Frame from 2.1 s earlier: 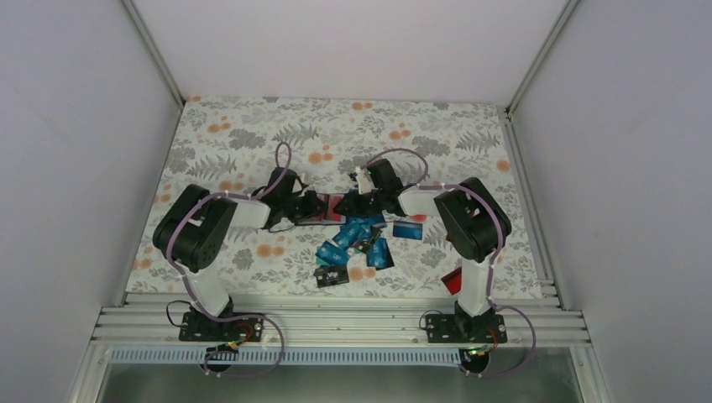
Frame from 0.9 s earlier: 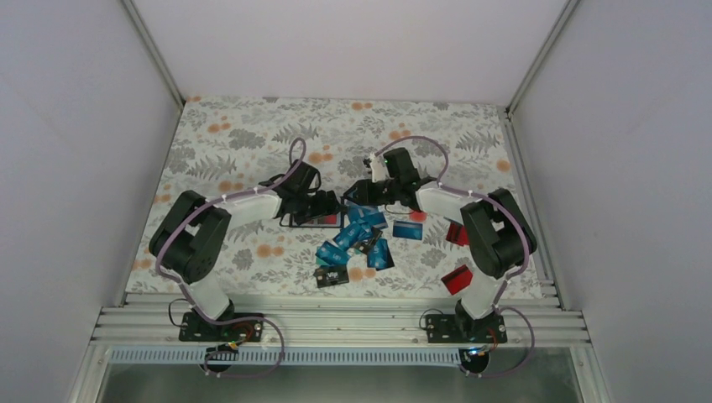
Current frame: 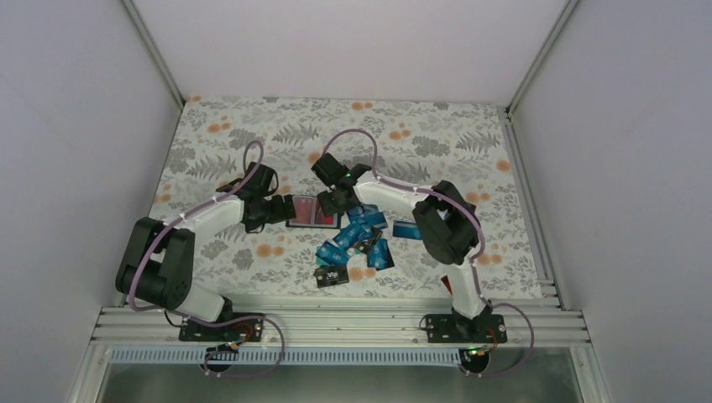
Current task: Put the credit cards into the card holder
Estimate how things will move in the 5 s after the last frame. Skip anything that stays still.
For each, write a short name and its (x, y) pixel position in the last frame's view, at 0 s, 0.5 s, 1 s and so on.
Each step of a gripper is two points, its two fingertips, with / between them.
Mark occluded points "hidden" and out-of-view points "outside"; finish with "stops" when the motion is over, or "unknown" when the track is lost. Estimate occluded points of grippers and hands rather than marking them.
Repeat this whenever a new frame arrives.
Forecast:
black card holder: (314, 212) (314, 212) (314, 212) (314, 212) (315, 213) (317, 213) (324, 212) (330, 212) stops
robot's left gripper: (264, 220)/(295, 212) (265, 221)/(295, 213) (271, 220)/(296, 213) (285, 207)/(306, 201) (290, 210)/(310, 204) (294, 206)/(313, 199) (307, 200)/(326, 193) (322, 200)/(343, 194) (336, 200)/(345, 198) (334, 205)/(337, 204) (335, 204)/(343, 201)
robot's right gripper: (326, 208)/(344, 201) (337, 206)/(347, 201) (346, 207)/(347, 206) (347, 205)/(348, 205) (341, 204)/(342, 204) (340, 205)/(341, 204) (341, 203)/(342, 203) (345, 204)/(346, 203) stops

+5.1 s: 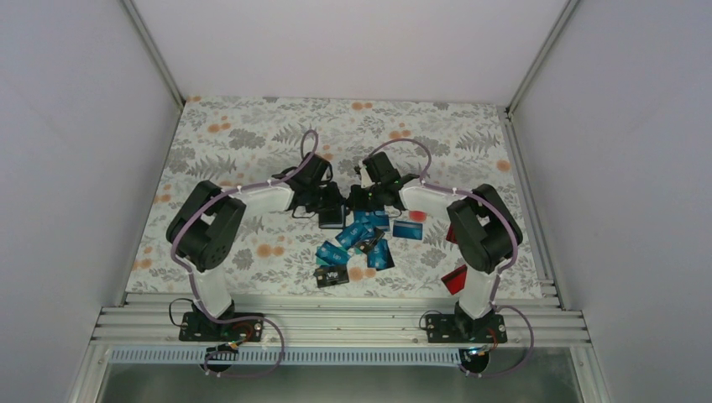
robot's left gripper: (335, 203)/(343, 201) (326, 198)/(332, 197) (327, 208)/(329, 207) (326, 207)/(329, 207) (327, 205)/(329, 205) (329, 200)/(333, 200) (334, 197)/(344, 195) (339, 207)/(347, 205) (338, 209)/(343, 208) stops
robot's right gripper: (347, 203)/(349, 203) (345, 203)/(346, 203) (339, 202)/(341, 202) (329, 202)/(340, 202) (349, 200)/(356, 200) (346, 216)/(349, 217) (351, 218)/(352, 219) (360, 212)/(362, 213) (363, 213)/(365, 214) (365, 214)/(366, 215) (350, 218)/(351, 219)

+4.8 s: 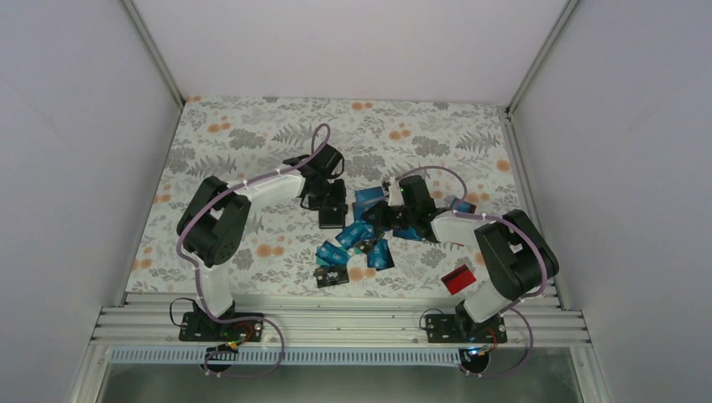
black card holder: (332, 212) (332, 212) (331, 210) (331, 210) (329, 210) (328, 210) (327, 210) (327, 210) (324, 210) (310, 208) (305, 206)
robot's left gripper: (340, 204)/(341, 204) (338, 204)/(339, 204) (338, 204)/(339, 204) (335, 206)/(336, 206) (333, 206)/(334, 206) (331, 206)/(332, 206) (329, 207)/(330, 207) (326, 207)/(327, 207) (321, 207)/(322, 207) (309, 204)/(323, 201) (269, 169)/(304, 167)
robot's right gripper: (361, 216)/(362, 217) (342, 216)/(342, 216) (341, 220)/(342, 220) (341, 218)/(342, 219) (341, 218)/(342, 218) (340, 218)/(341, 218) (340, 217)/(341, 218) (340, 217)/(341, 217) (341, 217)/(342, 217) (338, 212)/(341, 212) (334, 162)/(360, 159)

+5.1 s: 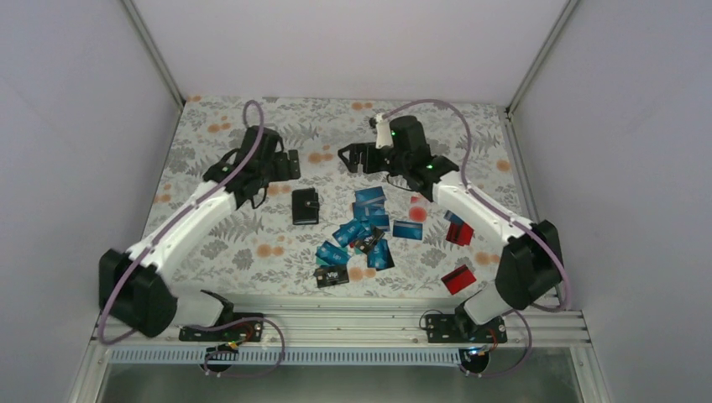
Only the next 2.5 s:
robot's left gripper: (259, 162)/(296, 159) (208, 174)/(248, 167) (199, 192)/(234, 183) (194, 176)/(230, 170) (208, 174)/(244, 173) (210, 173)/(246, 173)
robot's right gripper: (340, 152)/(368, 149) (400, 147)/(437, 146) (441, 174)/(476, 180) (438, 175)/(470, 174) stops

